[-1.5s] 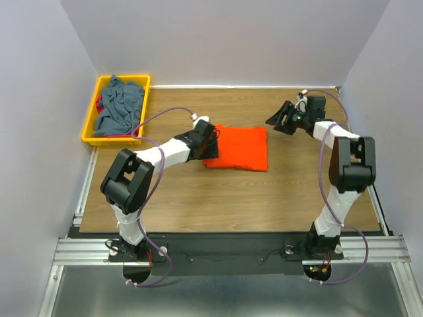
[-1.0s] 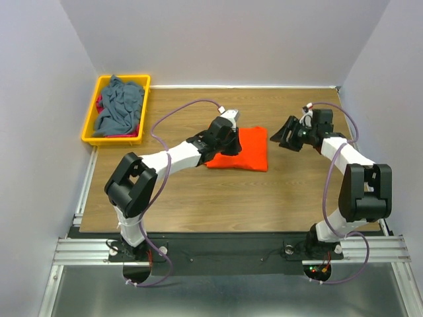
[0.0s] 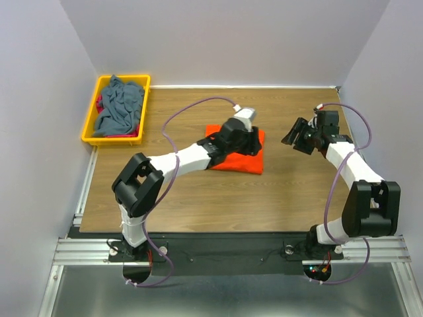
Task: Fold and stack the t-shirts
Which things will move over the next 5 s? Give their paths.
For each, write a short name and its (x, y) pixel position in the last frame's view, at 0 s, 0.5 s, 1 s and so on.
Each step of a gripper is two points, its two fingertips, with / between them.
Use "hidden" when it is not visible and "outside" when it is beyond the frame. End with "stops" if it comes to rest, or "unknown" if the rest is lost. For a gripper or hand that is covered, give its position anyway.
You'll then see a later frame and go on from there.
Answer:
folded orange t-shirt: (232, 149) (232, 149) (231, 149) (231, 147) (231, 145) (233, 145) (253, 125) (294, 107) (309, 107) (314, 107) (315, 107)
robot's left gripper: (250, 144)/(260, 147) (254, 167)/(263, 176) (256, 168)/(260, 173) (254, 163)/(254, 163) (256, 156)/(256, 156) (256, 156)/(260, 159) (202, 125)/(222, 127) (169, 147)/(189, 146) (169, 150)/(190, 148) (169, 148)/(189, 145) (166, 149)/(187, 146)
robot's right gripper: (282, 141)/(292, 147) (291, 151)/(304, 159) (288, 157)/(301, 165) (275, 152)/(284, 162) (256, 147)/(263, 158) (246, 147)/(246, 148) (271, 127)/(271, 127) (313, 110)/(313, 110) (328, 107)/(336, 104) (331, 102)/(345, 101) (337, 125)/(343, 129)

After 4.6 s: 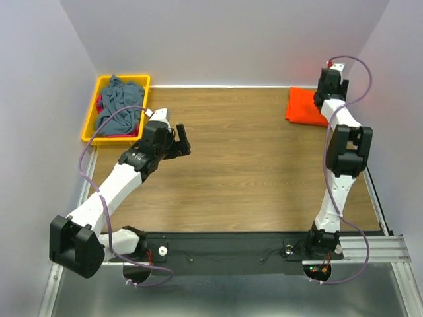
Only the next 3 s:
robot's left gripper: (169, 149)/(189, 146) (166, 151)/(187, 148) (166, 153)/(187, 149) (153, 149)/(175, 144) (110, 153)/(132, 143) (105, 165)/(124, 154) (108, 168)/(126, 157)
robot's right gripper: (331, 100)/(344, 101) (337, 126)/(341, 130) (337, 121)/(340, 123) (333, 118)/(344, 130) (336, 115)/(357, 128) (339, 150)/(363, 161) (326, 154)/(350, 162)

